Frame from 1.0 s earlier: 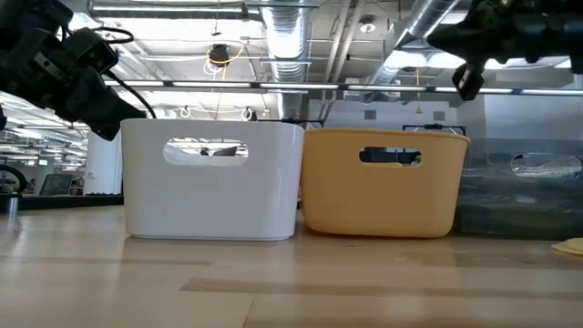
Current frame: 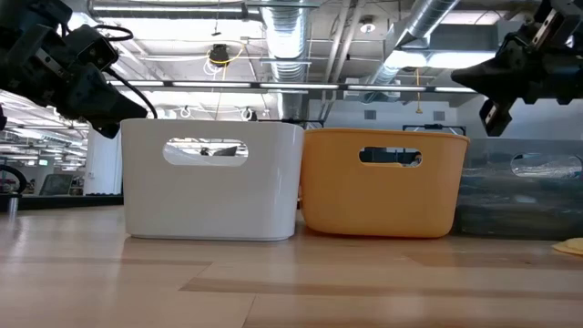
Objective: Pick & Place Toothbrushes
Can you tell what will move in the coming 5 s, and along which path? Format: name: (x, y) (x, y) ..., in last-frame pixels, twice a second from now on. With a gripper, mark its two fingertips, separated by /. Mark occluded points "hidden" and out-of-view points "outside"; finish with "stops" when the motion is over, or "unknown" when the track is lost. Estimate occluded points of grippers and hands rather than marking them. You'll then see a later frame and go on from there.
robot's left gripper: (146, 116)/(146, 116) (146, 114)/(146, 114) (146, 114)/(146, 114) (146, 92)/(146, 91) (144, 67)/(144, 67) (145, 66)/(144, 66) (145, 66)/(144, 65) (145, 65)/(144, 65) (145, 65)/(144, 65) (145, 65)/(144, 65) (25, 0)/outside
robot's right gripper: (452, 77)/(452, 77) (452, 97)/(452, 97) stops

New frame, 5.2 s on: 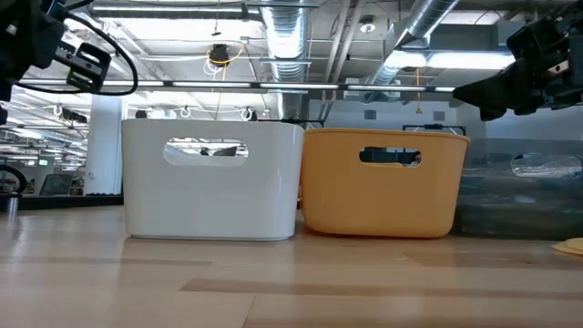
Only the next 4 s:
robot's left gripper: outside (78, 22)/(77, 22) (117, 45)/(117, 44) stops

